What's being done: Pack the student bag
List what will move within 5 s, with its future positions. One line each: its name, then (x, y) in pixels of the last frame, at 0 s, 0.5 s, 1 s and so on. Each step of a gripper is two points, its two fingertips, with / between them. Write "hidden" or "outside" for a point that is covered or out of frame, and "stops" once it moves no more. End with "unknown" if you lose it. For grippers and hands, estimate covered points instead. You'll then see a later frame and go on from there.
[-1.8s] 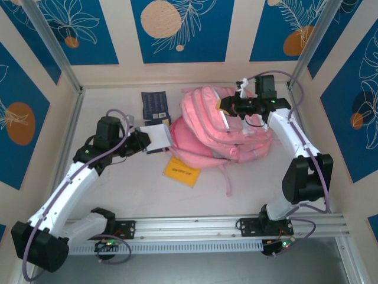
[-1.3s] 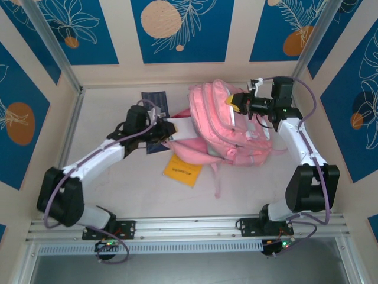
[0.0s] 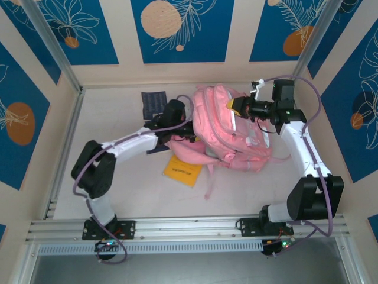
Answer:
pink backpack: (223, 130) (215, 137) (218, 137) (232, 139) (245, 142) (246, 142) (246, 142) (247, 141) stops
yellow book: (186, 163) (182, 166) (182, 166) (182, 166) (182, 166) (182, 165) (182, 165) (184, 165) (185, 160) (182, 152) (172, 129)
robot's left gripper: (207, 134)/(217, 126) (164, 137)/(177, 132) (156, 148)/(165, 145) (193, 158)/(194, 158) (183, 156)/(193, 155) (157, 159)/(168, 156) (166, 164)/(176, 162) (168, 166)/(176, 163) (178, 166)/(184, 162) (177, 163)/(179, 162) (160, 145)/(162, 145)
robot's right gripper: (227, 105)/(227, 105) (223, 114)/(223, 114) (225, 114)/(225, 114) (238, 116)/(238, 116) (228, 117)/(235, 117) (195, 174)/(195, 174) (194, 177)/(194, 177) (197, 177)/(197, 177) (197, 175)/(197, 175) (197, 173)/(198, 173) (193, 138)/(207, 140)

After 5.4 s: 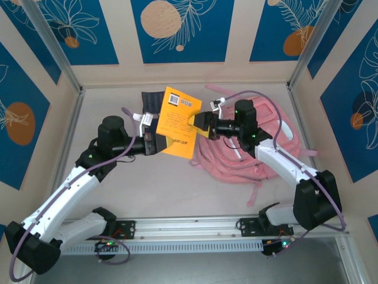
yellow book: (178, 122) (180, 123) (193, 112) (190, 108) (189, 106) (190, 106) (186, 113) (172, 122) (159, 132) (148, 140) (148, 140)
robot's left gripper: (170, 141)/(172, 141) (171, 141)/(171, 140) (171, 127)/(174, 121) (173, 119)/(174, 110) (175, 113)/(176, 109) (178, 115)/(179, 111) (170, 119)/(171, 118) (144, 137)/(147, 137) (138, 142)/(140, 142) stops
robot's right gripper: (189, 122)/(195, 129) (189, 121)/(189, 121) (202, 112)/(202, 114) (200, 109)/(200, 111) (199, 108)/(199, 109) (201, 107)/(201, 109) (202, 115)/(206, 123) (198, 134)/(207, 135) (205, 146)/(216, 142) (214, 141)/(231, 133) (220, 138)/(221, 138)

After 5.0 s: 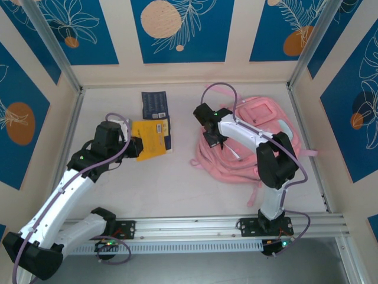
pink backpack: (249, 140) (223, 142) (217, 141) (212, 139) (208, 137) (208, 137) (208, 137) (207, 139) (207, 140) (214, 139) (222, 137)
yellow book: (148, 140) (142, 141) (155, 138) (169, 133) (180, 128) hidden hidden hidden hidden hidden hidden
robot's left gripper: (138, 142)/(140, 142) (133, 144)/(136, 144) (144, 142)/(146, 141) (164, 137)/(166, 136) (173, 133)/(173, 132) (196, 133)/(197, 131) (214, 137)/(217, 133) (199, 136)/(208, 126) (157, 139)/(168, 130) (142, 144)/(156, 136) (133, 141)/(146, 132)
robot's right gripper: (220, 138)/(221, 138) (199, 136)/(199, 135) (210, 114)/(210, 114) (217, 104)/(217, 104) (215, 104)/(215, 104) (215, 103)/(215, 103) (214, 104)/(214, 104) (218, 106)/(218, 106) (214, 113)/(214, 113) (214, 118)/(215, 118) (191, 122)/(199, 119)

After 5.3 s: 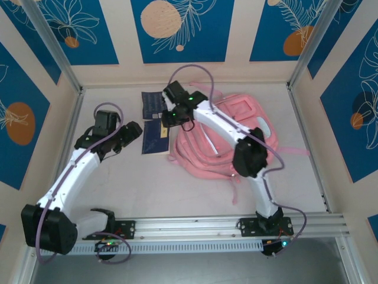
navy book with yellow label: (156, 137) (156, 137) (156, 138) (155, 137) (155, 137) (154, 138) (151, 140) (147, 146) (139, 160) stops
robot's left gripper: (125, 141)/(138, 131) (120, 144)/(133, 134) (118, 148)/(132, 137) (124, 151)/(137, 141) (131, 146)/(140, 138) (135, 148)/(143, 141) (138, 149)/(144, 143) (135, 149)/(143, 142) (124, 160)/(135, 151) (120, 164)/(132, 154) (122, 155)/(134, 147)
robot's right gripper: (166, 123)/(170, 122) (160, 137)/(164, 136) (158, 158)/(161, 156) (160, 144)/(167, 142) (160, 122)/(169, 123) (165, 130)/(174, 131) (161, 134)/(165, 134) (154, 133)/(154, 133) (154, 154)/(155, 154) (163, 153)/(172, 149) (178, 160)/(185, 157)

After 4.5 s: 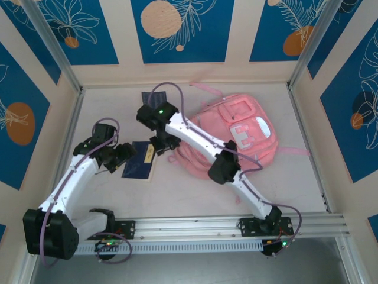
navy book with yellow label: (139, 160) (140, 160) (140, 161) (146, 167) (151, 172) (152, 172) (151, 172) (149, 172) (150, 172) (153, 167) (156, 157)
robot's left gripper: (120, 164)/(132, 154) (122, 156)/(134, 147) (127, 151)/(138, 145) (132, 157)/(142, 151) (138, 172)/(148, 164) (134, 177)/(144, 170) (135, 178)/(145, 173) (135, 178)/(144, 173) (138, 178)/(146, 172) (135, 174)/(148, 166) (135, 170)/(147, 162)
robot's right gripper: (163, 153)/(171, 149) (178, 160)/(185, 157) (185, 161)/(190, 160) (165, 156)/(171, 155) (160, 161)/(168, 160) (162, 171)/(169, 170) (159, 172)/(165, 171) (156, 169)/(160, 169) (153, 172)/(157, 172) (159, 170)/(159, 170) (161, 157)/(161, 157)

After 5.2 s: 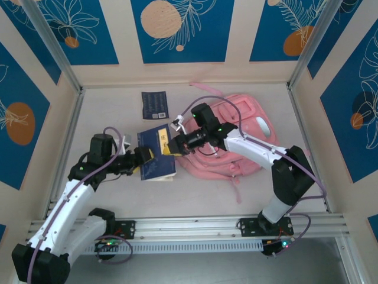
navy book with yellow label: (157, 153) (159, 149) (162, 150) (165, 151) (172, 140) (172, 131) (171, 135) (163, 143) (155, 150) stops
robot's left gripper: (144, 163)/(152, 156) (156, 150)/(156, 149) (159, 148)/(159, 148) (160, 151)/(161, 149) (159, 153)/(163, 146) (160, 143)/(162, 136) (163, 140)/(164, 139) (155, 142)/(156, 142) (146, 154)/(147, 154) (146, 152)/(147, 152) (146, 158)/(147, 157)
robot's right gripper: (164, 153)/(165, 154) (169, 151)/(171, 151) (173, 145)/(180, 149) (174, 145)/(174, 145) (182, 135)/(182, 136) (182, 130)/(182, 131) (184, 134)/(184, 135) (196, 133)/(200, 138) (204, 128)/(215, 130) (193, 137)/(209, 134) (193, 143)/(204, 137)

